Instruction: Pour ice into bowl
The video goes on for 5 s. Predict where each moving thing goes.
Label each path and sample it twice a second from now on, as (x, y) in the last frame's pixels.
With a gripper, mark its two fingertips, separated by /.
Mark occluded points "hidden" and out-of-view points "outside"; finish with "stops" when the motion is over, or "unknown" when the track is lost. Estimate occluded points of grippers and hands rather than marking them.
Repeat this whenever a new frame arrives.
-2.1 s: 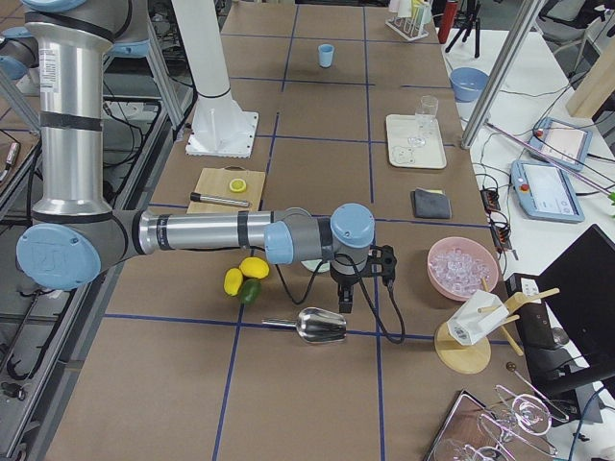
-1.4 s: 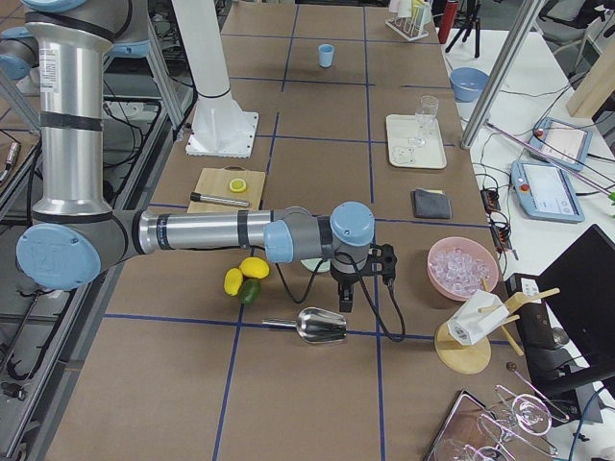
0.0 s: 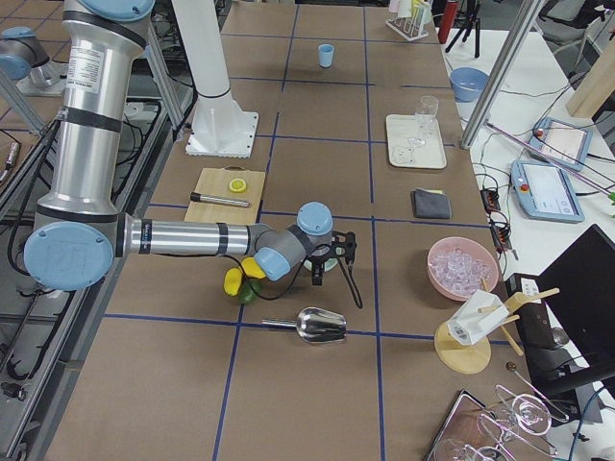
pale green bowl: (319, 259) (319, 259) (327, 229) (332, 191) (332, 148) (332, 106) (331, 108) stops
robot's left gripper: outside outside outside outside outside/(343, 4) (352, 6)/(343, 11) (354, 11)/(344, 16) (350, 30)/(343, 35) (333, 40)/(329, 47) (324, 38)/(322, 46) (321, 39)/(319, 48)
robot's right gripper: (321, 253)/(319, 279) (319, 263)/(318, 281) (324, 251)/(324, 253) (330, 187)/(330, 188) (325, 126)/(324, 127) (323, 117)/(323, 118) (326, 116)/(322, 121) (341, 94)/(331, 113) (343, 100)/(333, 120) stops

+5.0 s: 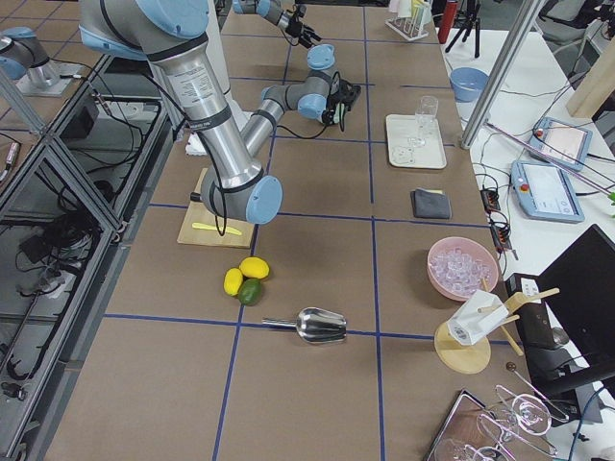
light blue cup: (326, 56) (326, 56) (326, 56) (326, 55) (327, 54) (327, 53) (328, 53) (329, 53) (331, 53) (338, 55) (341, 62)
robot's left gripper: (321, 39)/(319, 48) (319, 41)/(317, 50) (319, 46)/(317, 55) (321, 50)/(319, 60) (326, 48)/(325, 57) (328, 48)/(328, 58) (329, 50)/(330, 60) (331, 51)/(332, 61) (334, 52)/(335, 59) (342, 55)/(340, 62) (349, 60)/(344, 71)

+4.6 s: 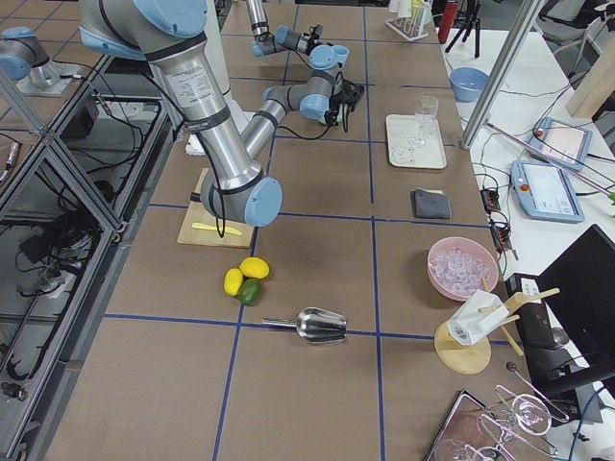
light blue cup: (339, 56) (341, 64) (344, 72) hidden hidden hidden hidden hidden (340, 74) (339, 63) (335, 50)
robot's left gripper: (345, 56)/(342, 64) (350, 61)/(345, 72) (352, 68)/(346, 82) (351, 76)/(343, 88) (348, 83)/(341, 90) (347, 83)/(342, 87) (347, 78)/(342, 82) (348, 71)/(341, 82) (346, 68)/(341, 82) (343, 64)/(341, 76) (340, 47)/(340, 57)
robot's right gripper: (347, 105)/(336, 124) (349, 106)/(339, 126) (352, 108)/(341, 128) (354, 111)/(343, 131) (354, 110)/(342, 130) (354, 113)/(342, 133) (356, 114)/(344, 134) (356, 114)/(344, 135) (357, 116)/(345, 136) stops

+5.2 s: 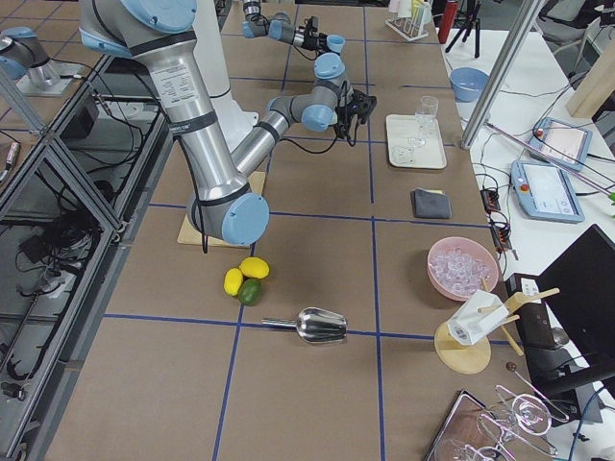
robot's left gripper: (339, 45)/(339, 53) (338, 43)/(338, 50) (338, 46)/(338, 54) (338, 50)/(338, 58) (338, 49)/(338, 57) (336, 47)/(336, 58) (334, 44)/(332, 55) (329, 48)/(324, 57) (324, 45)/(316, 55) (315, 40)/(303, 49) (324, 26)/(311, 36)
robot's right gripper: (361, 117)/(349, 138) (361, 114)/(348, 134) (360, 113)/(348, 134) (360, 114)/(348, 134) (359, 113)/(347, 134) (359, 112)/(347, 133) (359, 110)/(347, 131) (357, 107)/(345, 128) (357, 106)/(344, 127) (349, 103)/(337, 124) (333, 97)/(322, 116)

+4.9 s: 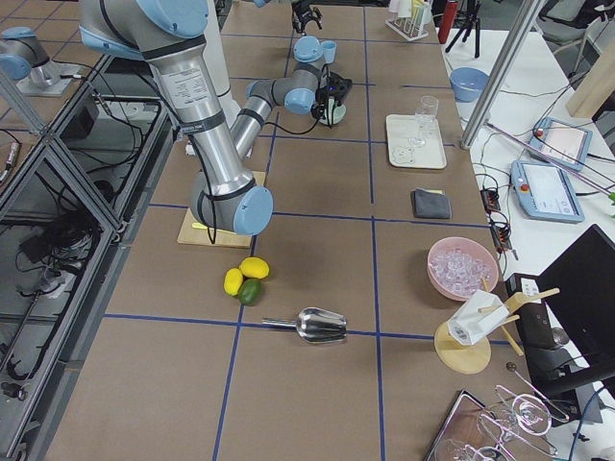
pale green bowl: (331, 112) (331, 112) (331, 112) (331, 112) (331, 112) (332, 127) (333, 145) (333, 165) (331, 191) (329, 216) (328, 237)
robot's left gripper: (320, 29)/(307, 38) (338, 22)/(326, 32) (350, 18)/(339, 27) (354, 16)/(343, 24) (355, 16)/(344, 24) (354, 16)/(344, 24) (356, 17)/(349, 25) (365, 18)/(360, 26) (363, 17)/(360, 24) stops
robot's right gripper: (336, 98)/(324, 118) (334, 98)/(323, 116) (338, 106)/(326, 122) (328, 115)/(317, 129) (323, 122)/(320, 127) (326, 119)/(325, 119) (326, 138)/(325, 139) (322, 183)/(322, 184) (319, 212)/(319, 213) (319, 235)/(318, 236) (323, 250)/(323, 251)

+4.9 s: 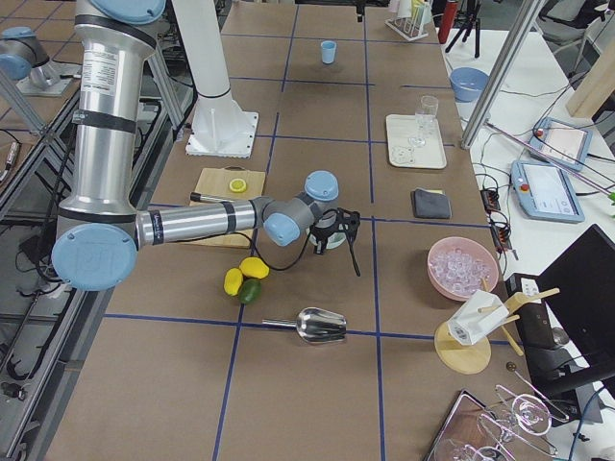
pale green bowl: (328, 235) (327, 241) (327, 246) (327, 249) hidden hidden hidden (326, 250) stops
robot's left gripper: (362, 15)/(359, 21) (362, 14)/(359, 20) (362, 13)/(359, 19) (360, 13)/(357, 19) (353, 15)/(350, 21) (352, 14)/(348, 20) outside/(351, 3) outside outside stops
robot's right gripper: (323, 247)/(323, 249) (322, 253)/(321, 257) (324, 251)/(321, 261) (340, 244)/(332, 271) (341, 276)/(339, 308) (334, 291)/(335, 324) (342, 276)/(343, 309) (347, 270)/(349, 303) (348, 268)/(349, 300) (347, 260)/(349, 291) (346, 258)/(348, 289)

